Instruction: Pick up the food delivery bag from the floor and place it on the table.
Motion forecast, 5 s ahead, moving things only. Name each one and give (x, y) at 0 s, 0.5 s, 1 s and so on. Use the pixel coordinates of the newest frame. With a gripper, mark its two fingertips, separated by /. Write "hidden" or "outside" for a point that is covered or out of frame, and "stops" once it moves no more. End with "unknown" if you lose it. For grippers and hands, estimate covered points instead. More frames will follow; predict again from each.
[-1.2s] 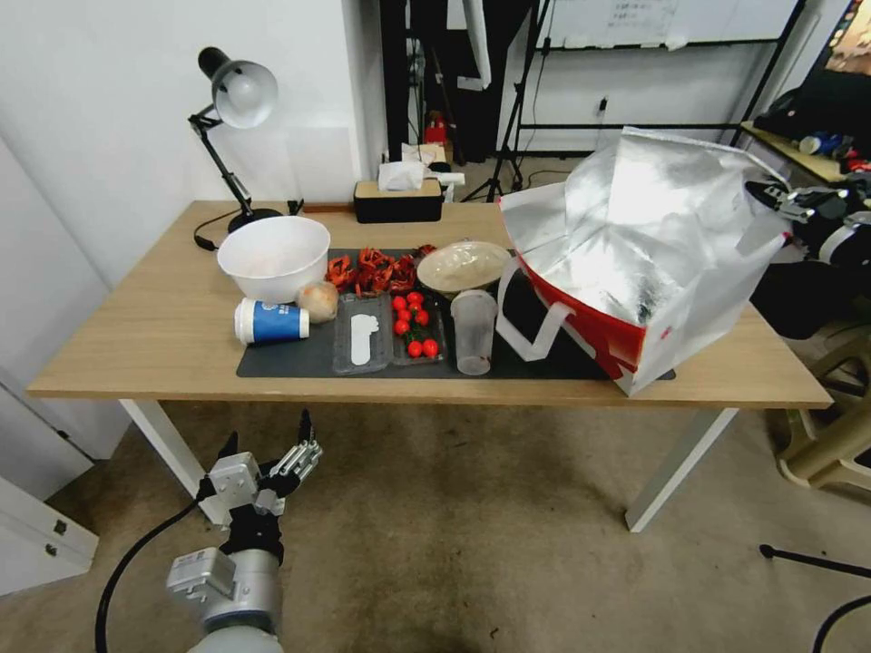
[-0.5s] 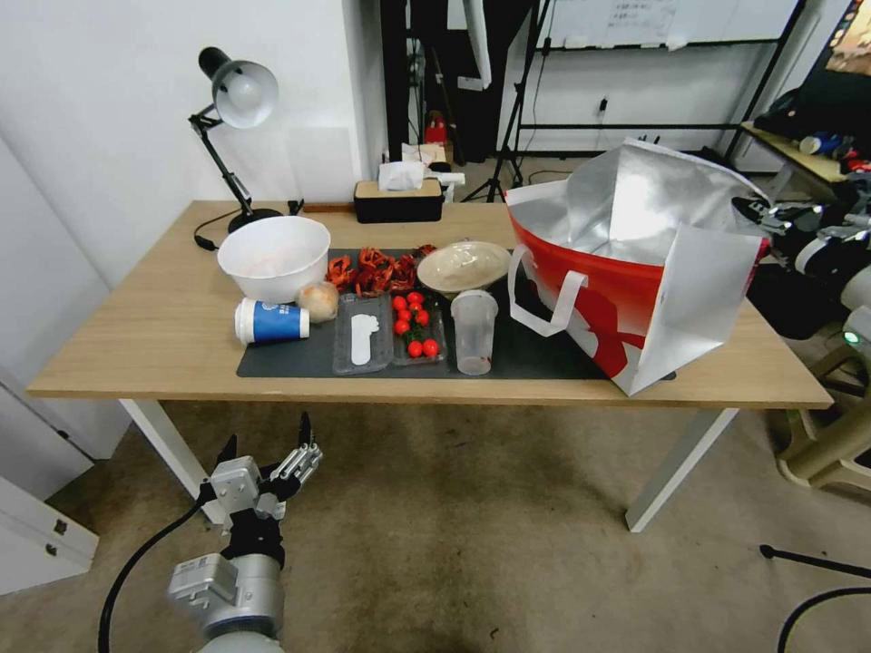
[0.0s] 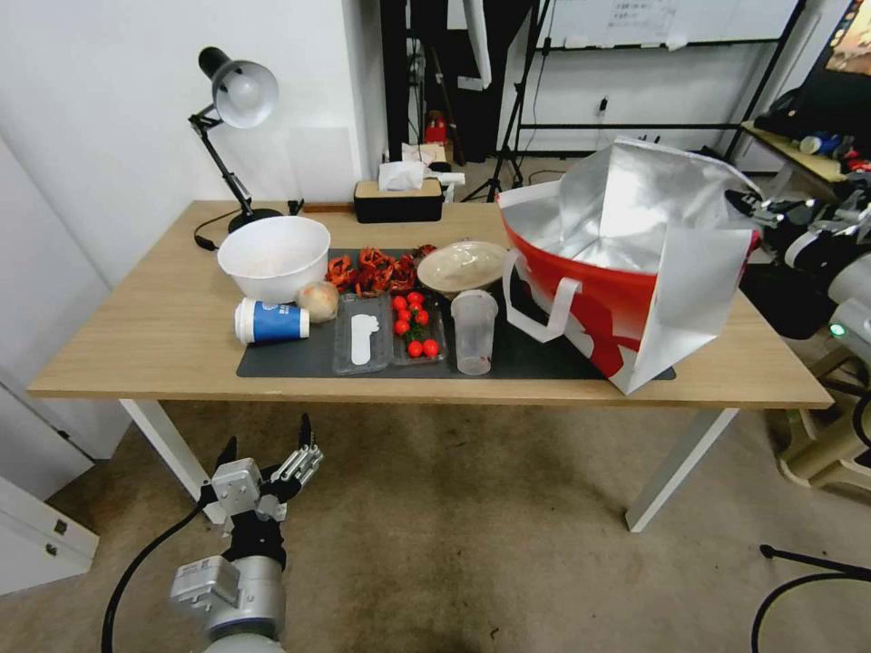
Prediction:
red and white delivery bag: (625, 264) (637, 254) (630, 257) (642, 263) (655, 268) (663, 269) stops
robot's left gripper: (238, 437)/(307, 415) (237, 436)/(306, 414) (235, 435)/(304, 413) (237, 437)/(306, 414) (238, 437)/(307, 415) (236, 436)/(305, 413) (233, 429)/(304, 407) (235, 420)/(306, 400) (246, 414)/(319, 399) (268, 421)/(338, 413) (272, 432)/(339, 426)
robot's right gripper: (731, 193)/(731, 193) (753, 174)/(753, 174) (735, 199)/(735, 199) (737, 205)/(736, 184) (755, 210)/(744, 164) (777, 183)/(747, 144) (795, 153)/(738, 145) (762, 217)/(684, 234) (698, 341)/(625, 352) (660, 418)/(595, 421) (647, 418)/(583, 422)

